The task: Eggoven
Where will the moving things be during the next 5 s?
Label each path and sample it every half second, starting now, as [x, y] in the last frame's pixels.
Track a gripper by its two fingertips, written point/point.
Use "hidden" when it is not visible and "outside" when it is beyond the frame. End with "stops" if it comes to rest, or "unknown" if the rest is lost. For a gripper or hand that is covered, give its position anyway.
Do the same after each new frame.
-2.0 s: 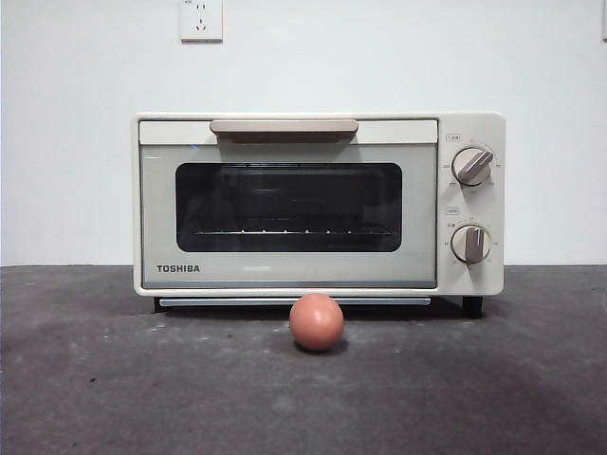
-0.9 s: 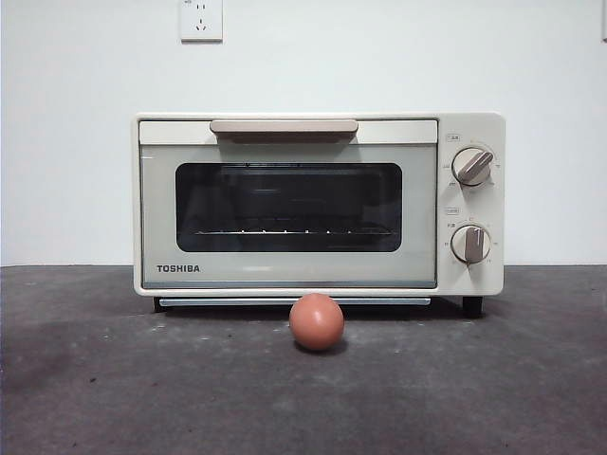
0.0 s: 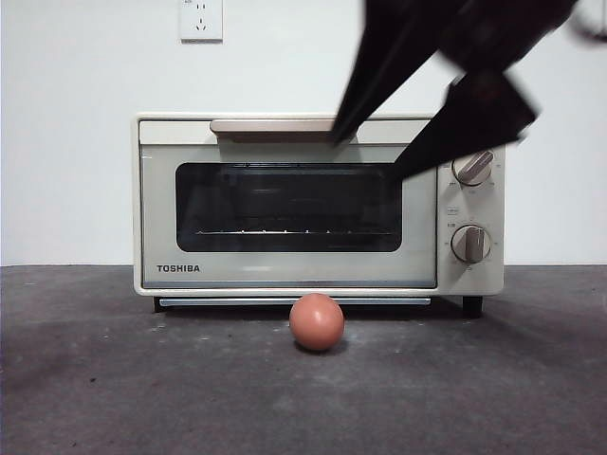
brown egg: [317, 321] [317, 321] [317, 321] [322, 322] [348, 277] [445, 45] hidden hidden hidden hidden hidden
oven door with glass window: [288, 204] [288, 204] [288, 204] [288, 204] [288, 204] [288, 204] [288, 204] [288, 204] [288, 203] [284, 226] [279, 310]
left gripper: outside outside outside outside outside [115, 35]/[120, 27] [223, 85]/[227, 78] [271, 117]/[275, 111] [290, 122]/[294, 116] [311, 150]/[317, 144] [322, 197]/[333, 191]
right gripper: [333, 143]/[390, 179] [295, 241]/[356, 257] [285, 318]/[345, 317] [293, 331]/[347, 328] [317, 286]/[375, 279] [410, 46]/[479, 47] outside outside outside outside outside

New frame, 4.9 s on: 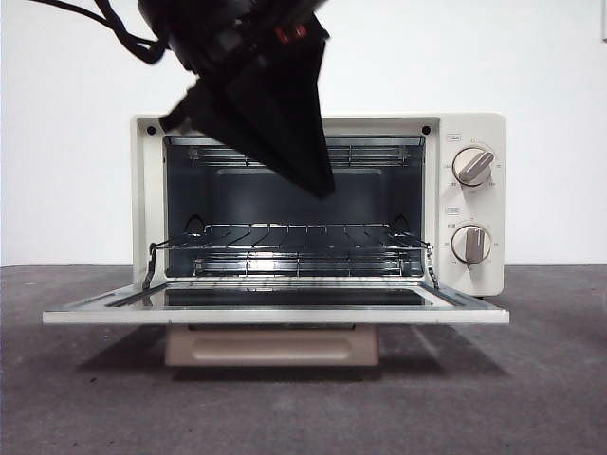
brown egg: hidden [448, 3] [345, 129] [340, 199] [346, 217] stops
left gripper: [322, 197]/[333, 191] outside outside outside outside outside outside outside [65, 201]/[71, 194] [81, 271]/[86, 264] [105, 330]/[111, 322]
right gripper: outside outside [318, 127]/[370, 137] [317, 200]/[361, 206] [322, 220]/[366, 225] [319, 212]/[365, 219] [322, 189]/[368, 200] [358, 91]/[406, 111] outside outside outside

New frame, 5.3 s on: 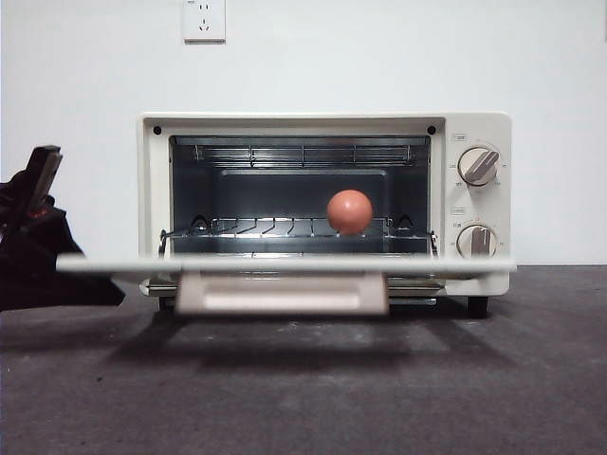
oven door with glass window: [287, 276] [289, 209] [290, 204] stops
left gripper: [120, 303]/[124, 296] [147, 213]/[149, 207] [147, 131]/[148, 126] [91, 50]/[94, 44] outside outside outside outside outside outside outside

